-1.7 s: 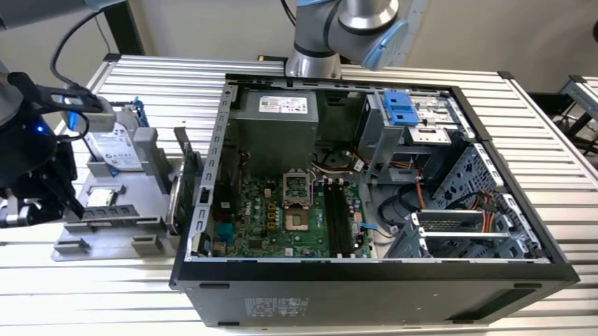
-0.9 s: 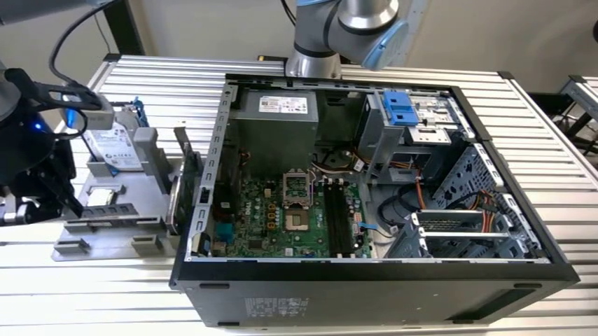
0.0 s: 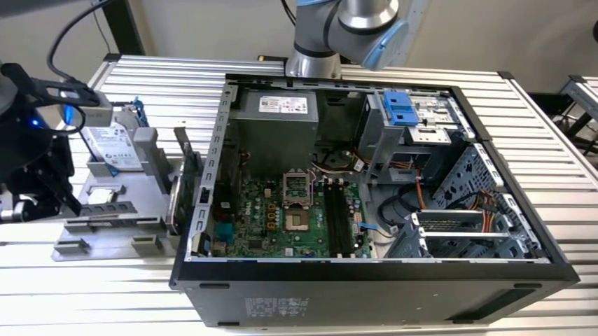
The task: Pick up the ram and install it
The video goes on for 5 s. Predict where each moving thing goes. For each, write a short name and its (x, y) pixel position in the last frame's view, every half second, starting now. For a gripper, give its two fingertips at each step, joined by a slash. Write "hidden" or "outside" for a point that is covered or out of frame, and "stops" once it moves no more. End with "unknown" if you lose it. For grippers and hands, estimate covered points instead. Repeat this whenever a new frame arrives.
RAM stick: (87, 208) (86, 207) (85, 207) (85, 205) (84, 204) (82, 202) (80, 200) (78, 197) (77, 196) (75, 194) (73, 191)
gripper: (71, 212)/(71, 212) (70, 211)/(70, 211) (70, 210)/(70, 210) (69, 209)/(69, 209) (68, 208)/(68, 208) (67, 207)/(67, 207) (64, 204)/(64, 204) (62, 201)/(62, 201) (60, 198)/(60, 198) (58, 195)/(58, 195) (55, 192)/(55, 192)

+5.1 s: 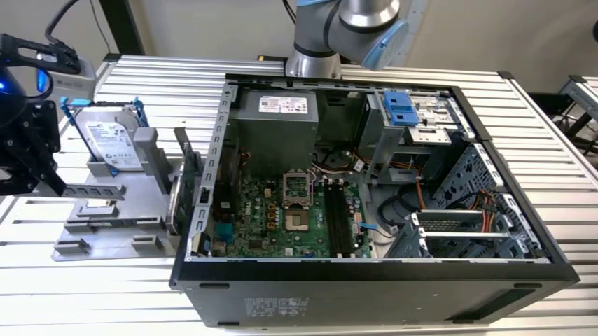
RAM stick: (72, 190) (68, 187) (65, 183) (61, 180) (59, 177) (57, 175) (53, 171) (49, 166) (42, 159) (38, 155) (36, 152)
gripper: (55, 191)/(55, 191) (52, 187)/(52, 187) (48, 183)/(48, 183) (45, 179)/(45, 179) (42, 177)/(42, 177) (40, 175)/(40, 175) (38, 171)/(38, 171) (33, 167)/(33, 167) (27, 159)/(27, 159) (22, 154)/(22, 154) (20, 151)/(20, 151)

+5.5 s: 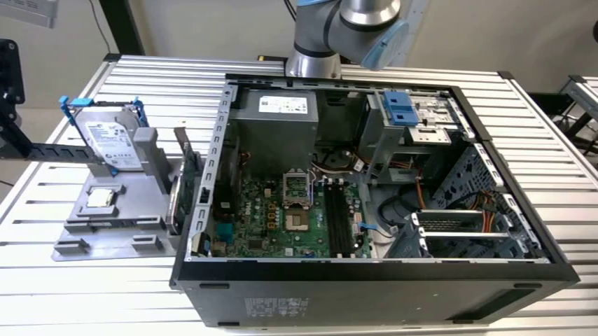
RAM stick: (36, 152) (38, 152) (42, 152) (49, 153) (57, 153) (64, 153) (65, 153) (65, 153) (64, 151) (67, 150) (73, 150)
gripper: (20, 151)/(20, 151) (20, 151)/(20, 151) (25, 151)/(25, 151) (34, 151)/(34, 151) (45, 151)/(45, 151) (52, 151)/(52, 151) (54, 151)/(54, 151) (54, 151)/(54, 151) (52, 148)/(52, 148) (52, 148)/(52, 148) (59, 148)/(59, 148)

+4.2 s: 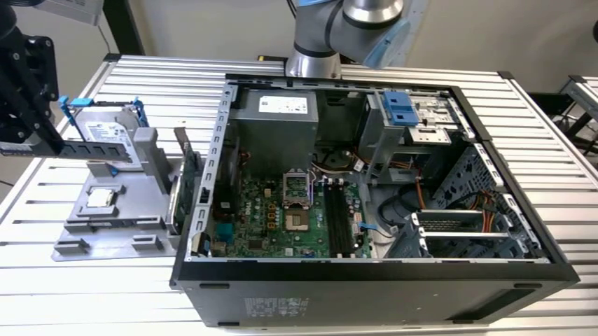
RAM stick: (64, 150) (70, 150) (76, 150) (82, 150) (90, 150) (100, 150) (110, 151) (120, 151) (130, 151) (140, 151) (150, 151)
gripper: (52, 148)/(52, 148) (54, 148)/(54, 148) (62, 149)/(62, 149) (72, 149)/(72, 149) (81, 149)/(81, 149) (90, 149)/(90, 149) (100, 149)/(100, 149) (110, 149)/(110, 149) (120, 149)/(120, 149) (130, 149)/(130, 149) (141, 150)/(141, 150)

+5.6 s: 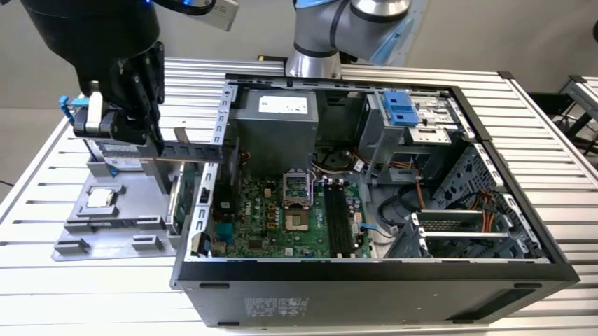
RAM stick: (162, 151) (170, 151) (180, 151) (192, 151) (202, 151) (214, 151) (224, 151) (234, 151) (244, 151) (252, 151) (260, 151)
gripper: (153, 150)/(153, 150) (163, 150)/(163, 150) (174, 150)/(174, 150) (184, 150)/(184, 150) (194, 150)/(194, 150) (205, 150)/(205, 150) (215, 151)/(215, 151) (225, 151)/(225, 151) (234, 151)/(234, 151) (243, 151)/(243, 151) (252, 151)/(252, 151)

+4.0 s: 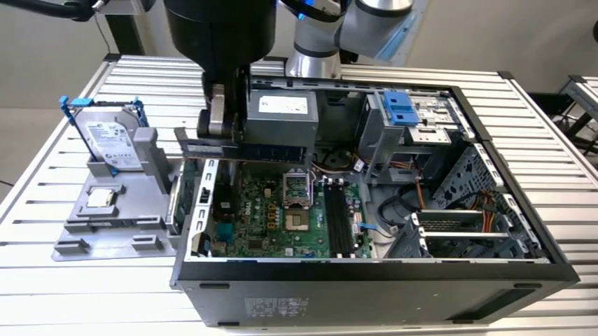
RAM stick: (244, 151) (252, 151) (260, 151) (268, 150) (276, 150) (284, 150) (293, 150) (304, 150) (320, 151) (336, 151) (349, 152)
gripper: (234, 151)/(234, 151) (243, 151)/(243, 151) (252, 151)/(252, 151) (260, 151)/(260, 151) (268, 151)/(268, 151) (276, 151)/(276, 151) (284, 152)/(284, 152) (296, 152)/(296, 152) (310, 152)/(310, 152) (325, 152)/(325, 152) (339, 152)/(339, 152)

